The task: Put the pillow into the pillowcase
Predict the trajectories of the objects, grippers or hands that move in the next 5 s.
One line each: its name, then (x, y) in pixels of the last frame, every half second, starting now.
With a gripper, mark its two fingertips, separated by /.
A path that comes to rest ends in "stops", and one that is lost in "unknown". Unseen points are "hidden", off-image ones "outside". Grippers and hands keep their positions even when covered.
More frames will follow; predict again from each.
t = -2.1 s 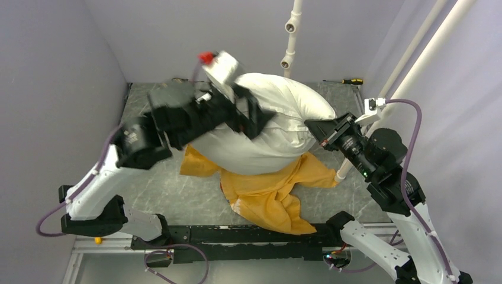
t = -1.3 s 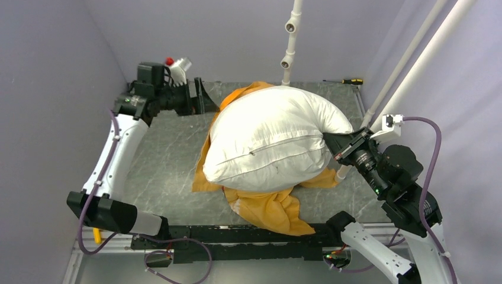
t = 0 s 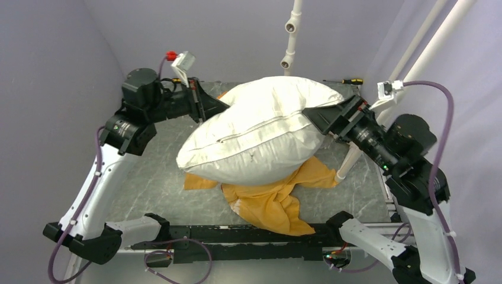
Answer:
white pillow: (258, 132) (263, 137) (277, 147) (287, 160) (281, 152) (278, 150) (282, 155) (276, 149) (256, 130) (268, 158) (278, 184)
orange Mickey Mouse pillowcase: (259, 166) (259, 166) (260, 167) (263, 168) (262, 167) (261, 166) (262, 166) (247, 155) (202, 132) (209, 142) (216, 152)
robot's left gripper: (231, 108)/(231, 108) (259, 123)/(259, 123) (239, 113)/(260, 127) (222, 125)/(242, 133) (232, 122)/(232, 122) (199, 98)/(209, 102) (224, 127)/(241, 133) (218, 110)/(218, 110) (216, 73)/(216, 73) (235, 142)/(235, 142) (225, 126)/(225, 126)
robot's right gripper: (304, 108)/(319, 115) (284, 108)/(295, 118) (312, 125)/(314, 126) (334, 150)/(335, 151) (322, 135)/(324, 136) (304, 116)/(306, 116) (326, 134)/(328, 134) (321, 130)/(323, 130) (291, 102)/(293, 102) (309, 161)/(330, 170) (331, 163)/(347, 175)

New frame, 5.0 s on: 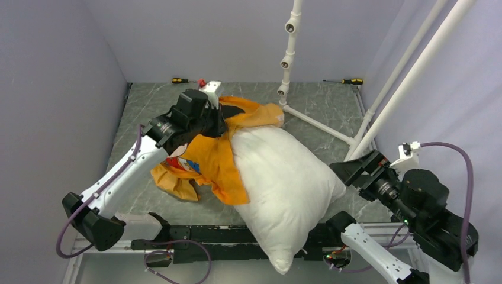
white pillow: (278, 184) (269, 176) (259, 167) (249, 150) (249, 138) (255, 126) (258, 134) (259, 138) (258, 137) (245, 141) (229, 148)
orange Mickey Mouse pillowcase: (216, 152) (212, 143) (209, 135) (212, 119) (228, 101) (234, 96) (238, 103) (239, 106) (239, 105) (219, 129) (191, 163)
robot's left gripper: (227, 128)/(227, 128) (225, 119)/(225, 119) (259, 140)/(259, 140) (270, 139)/(270, 139) (275, 149)/(275, 149) (259, 168)/(259, 168) (224, 128)/(246, 135) (251, 125)/(261, 132) (246, 111)/(246, 111) (259, 140)/(259, 140) (267, 160)/(267, 160)
robot's right gripper: (331, 163)/(347, 175) (297, 192)/(314, 204) (271, 176)/(272, 177) (247, 148)/(248, 148) (250, 140)/(250, 140) (268, 114)/(269, 114) (274, 136)/(274, 136) (271, 138)/(272, 138) (269, 139)/(269, 139) (258, 122)/(258, 122) (246, 121)/(246, 121)

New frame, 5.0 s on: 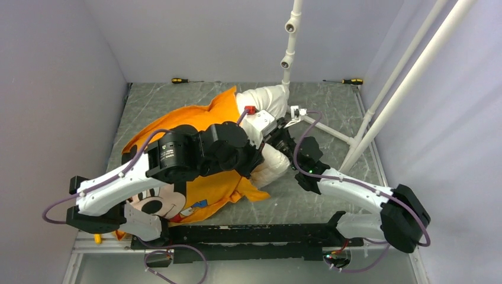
white pillow: (227, 149) (231, 154) (238, 156) (221, 158) (201, 160) (192, 163) (199, 168) (208, 171) (201, 171) (202, 170) (196, 169)
orange Mickey Mouse pillowcase: (188, 166) (189, 167) (191, 166) (180, 165) (165, 172) (157, 180) (167, 181) (183, 179) (175, 178) (170, 177) (163, 176)
robot's left gripper: (265, 161)/(265, 161) (249, 148)/(249, 148) (244, 146)/(244, 146) (251, 147)/(251, 147) (262, 159)/(262, 159) (252, 163)/(252, 163) (267, 173)/(267, 173) (287, 172)/(287, 172) (272, 172)/(272, 173) (248, 146)/(269, 154) (211, 179)/(229, 190)
robot's right gripper: (244, 122)/(245, 122) (259, 121)/(274, 123) (283, 136)/(298, 146) (247, 150)/(249, 152) (224, 143)/(224, 144) (205, 156)/(205, 156) (220, 162)/(221, 162) (236, 162)/(236, 162) (226, 164)/(226, 164) (224, 166)/(225, 166) (220, 166)/(220, 166)

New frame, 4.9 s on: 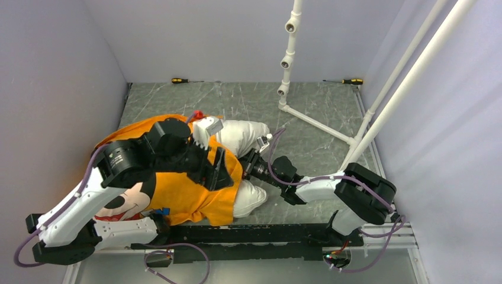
white pillow: (196, 169) (196, 168) (202, 165) (215, 163) (211, 166) (209, 169) (212, 168) (210, 166) (216, 165) (219, 165) (222, 165)
orange Mickey Mouse pillowcase: (163, 176) (161, 175) (167, 175) (182, 176) (177, 178) (174, 179) (174, 178) (176, 178) (185, 178) stops
robot's left gripper: (217, 171)/(234, 182) (220, 198)/(236, 207) (243, 193)/(243, 193) (267, 193)/(267, 193) (262, 198)/(262, 198) (261, 184)/(261, 184) (263, 181)/(263, 181) (271, 181)/(271, 181) (267, 185)/(267, 185) (261, 183)/(261, 183) (270, 156)/(270, 156)
robot's right gripper: (220, 166)/(220, 166) (220, 166)/(220, 166) (231, 157)/(231, 157) (224, 155)/(224, 155) (212, 160)/(213, 161) (250, 163)/(261, 170) (261, 178)/(269, 184) (241, 168)/(242, 169) (218, 173)/(218, 173) (220, 173)/(221, 174) (268, 168)/(282, 175)

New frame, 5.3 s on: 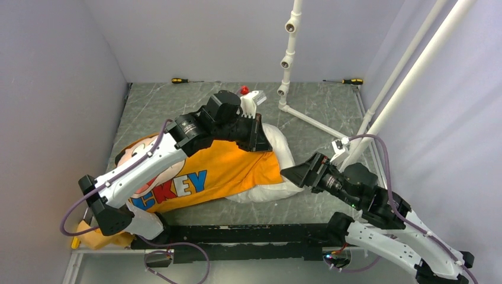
white pillow: (224, 166) (219, 161) (217, 155) (221, 146) (225, 137) (227, 126) (227, 113) (227, 112) (226, 110) (228, 115) (231, 124)
orange Mickey Mouse pillowcase: (187, 177) (180, 173) (177, 166) (177, 151) (177, 137) (176, 122) (175, 107) (177, 105) (177, 103) (180, 107) (185, 113)
robot's left gripper: (272, 149)/(272, 149) (275, 149)/(275, 149) (267, 126)/(284, 131) (232, 114)/(251, 130) (220, 163)/(239, 175) (212, 155)/(232, 160) (219, 144)/(230, 145) (216, 141)/(222, 141) (220, 140)/(220, 140) (228, 132)/(228, 132) (266, 132)/(266, 132)
robot's right gripper: (281, 170)/(295, 175) (247, 168)/(261, 170) (245, 152)/(246, 152) (249, 147)/(250, 148) (259, 124)/(260, 126) (277, 81)/(291, 93) (297, 93)/(318, 103) (283, 137)/(302, 145) (282, 134)/(285, 135) (272, 134)/(272, 135) (255, 145)/(255, 145)

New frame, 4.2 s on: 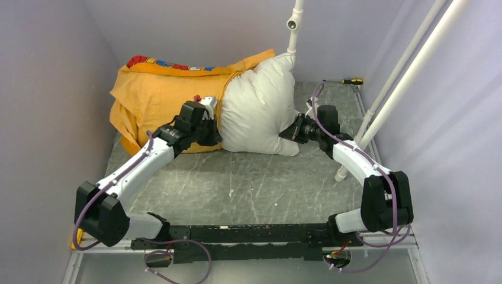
white pillow: (226, 110) (229, 118) (233, 126) (234, 130) (234, 129) (229, 134) (228, 138) (230, 139) (231, 138) (228, 137) (221, 140)
orange Mickey Mouse pillowcase: (177, 103) (182, 109) (187, 115) (188, 118) (190, 116) (184, 129) (180, 137) (179, 137) (179, 137) (179, 135) (173, 141)
robot's left gripper: (222, 140)/(222, 140) (245, 127)/(245, 127) (239, 131)/(257, 137) (190, 154)/(208, 155) (204, 146)/(204, 146) (223, 149)/(223, 149) (224, 160)/(224, 160) (217, 157)/(217, 157) (218, 160)/(218, 160) (223, 152)/(223, 152) (246, 153)/(246, 153)
robot's right gripper: (280, 135)/(280, 135) (266, 133)/(266, 133) (256, 148)/(256, 148) (258, 151)/(258, 151) (258, 150)/(258, 151) (249, 146)/(249, 146) (249, 133)/(264, 136) (247, 160)/(258, 157) (227, 172)/(233, 170) (219, 157)/(220, 157) (206, 152)/(206, 152)

